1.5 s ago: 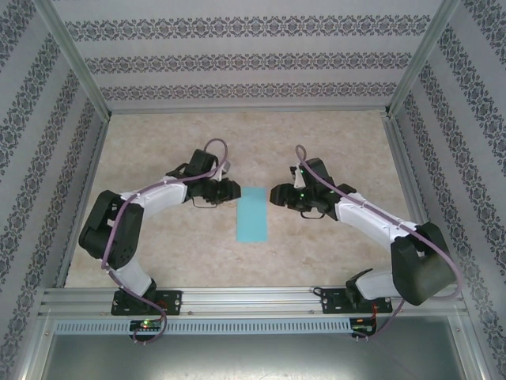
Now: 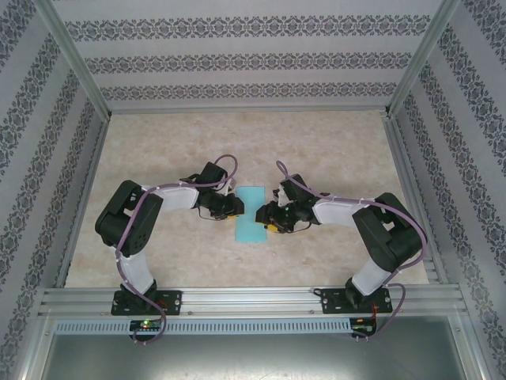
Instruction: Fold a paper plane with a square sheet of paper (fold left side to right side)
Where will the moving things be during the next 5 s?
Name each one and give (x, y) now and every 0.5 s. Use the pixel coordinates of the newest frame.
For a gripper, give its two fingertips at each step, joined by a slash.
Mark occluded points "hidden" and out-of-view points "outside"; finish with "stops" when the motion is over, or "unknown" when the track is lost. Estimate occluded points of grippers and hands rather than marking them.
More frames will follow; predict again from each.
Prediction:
robot's left gripper: (239, 216)/(244, 214) (239, 216)/(244, 214) (238, 215)/(244, 214) (235, 190)/(245, 192) (235, 225)/(248, 235) (248, 229)/(264, 243) (247, 225)/(256, 232) (251, 229)/(251, 230) (248, 225)/(248, 225) (244, 223)/(245, 223) (238, 220)/(238, 221)
robot's right gripper: (256, 222)/(265, 228) (259, 226)/(268, 231) (254, 223)/(264, 228) (252, 213)/(260, 220) (247, 200)/(254, 207) (245, 195)/(252, 203) (244, 196)/(251, 203) (246, 198)/(255, 205) (267, 183)/(276, 191) (263, 222)/(263, 222) (258, 235)/(258, 235)

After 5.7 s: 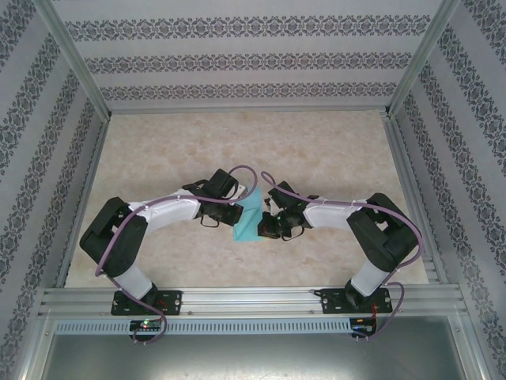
robot's right gripper: (260, 236)/(260, 236) (260, 236)/(260, 236) (261, 236)/(261, 236) (261, 236)/(261, 236) (261, 236)/(261, 236) (261, 236)/(261, 236) (261, 236)/(261, 236) (261, 236)/(261, 236) (261, 232)/(261, 232) (251, 214)/(251, 214) (245, 212)/(245, 212)

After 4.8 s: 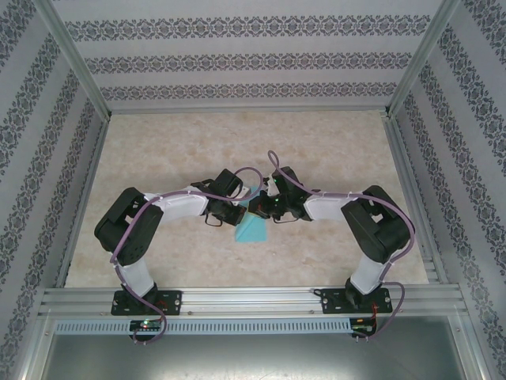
robot's left gripper: (239, 219)/(240, 219) (239, 219)/(240, 219) (239, 219)/(240, 219) (240, 218)/(241, 218) (239, 202)/(243, 204) (249, 233)/(251, 233) (246, 236)/(248, 237) (243, 238)/(245, 238) (241, 241)/(242, 241) (237, 240)/(238, 240) (243, 235)/(244, 235)
robot's right gripper: (247, 211)/(247, 211) (248, 216)/(248, 216) (253, 221)/(253, 221) stops

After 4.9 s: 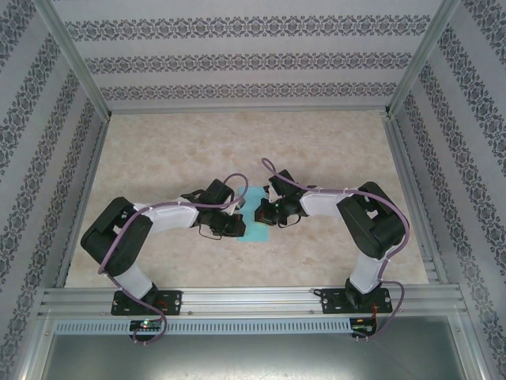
robot's right gripper: (256, 222)/(256, 222) (257, 220)/(257, 220) (247, 226)/(247, 226) (248, 230)/(248, 230) (251, 228)/(251, 228) (264, 219)/(264, 219) (277, 209)/(277, 209) (255, 217)/(255, 217) (259, 219)/(259, 219) stops

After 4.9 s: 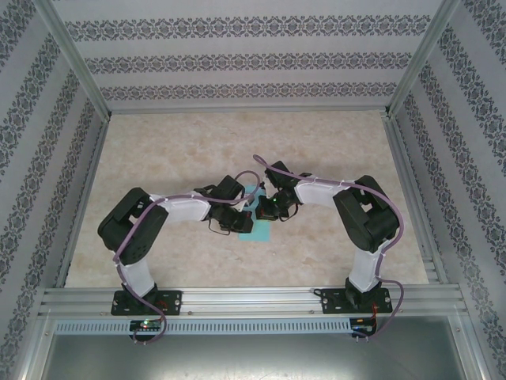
light blue paper: (255, 213) (255, 214) (255, 214) (255, 214) (255, 214) (254, 212) (257, 178) (252, 142) (248, 132) (250, 142) (251, 145)
robot's left gripper: (250, 232)/(251, 232) (238, 242)/(238, 242) (227, 236)/(232, 236) (237, 215)/(245, 214) (240, 213)/(242, 213) (240, 210)/(241, 210) (213, 195)/(233, 191) (222, 157)/(229, 154) (236, 146)/(236, 145) (233, 147)/(235, 146) (241, 152)/(242, 152)
robot's right gripper: (259, 219)/(259, 219) (259, 220)/(259, 220) (255, 213)/(261, 214) (268, 207)/(281, 211) (257, 211)/(268, 216) (249, 210)/(257, 215) (256, 193)/(256, 193) (253, 145)/(253, 145) (244, 142)/(244, 142) (252, 147)/(252, 147) (252, 146)/(252, 146)

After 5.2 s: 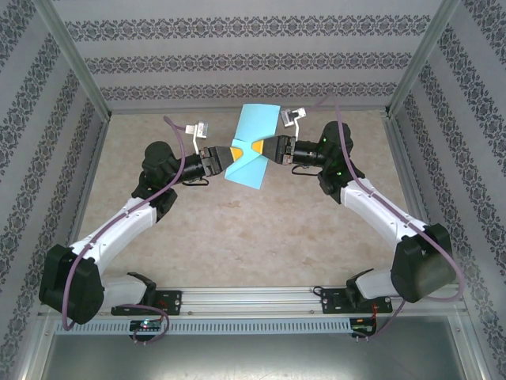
light blue paper: (252, 146) (255, 147) (257, 149) (252, 162) (247, 178) (247, 194) (247, 210) stops
robot's left gripper: (241, 153)/(242, 153) (241, 153)/(242, 153) (241, 153)/(242, 153) (242, 167)/(243, 167) (234, 189)/(235, 190) (242, 210)/(242, 211) (257, 214)/(266, 219) (258, 195)/(279, 202) (211, 190)/(231, 186) (214, 206)/(229, 199) (224, 218)/(238, 210)
robot's right gripper: (252, 147)/(253, 147) (258, 152)/(258, 152) (258, 154)/(258, 154) (292, 158)/(302, 161) (334, 182)/(356, 190) (339, 186)/(363, 194) (340, 192)/(366, 201) (329, 195)/(353, 204) (296, 196)/(311, 201) (262, 194)/(265, 195) (253, 195)/(255, 195)

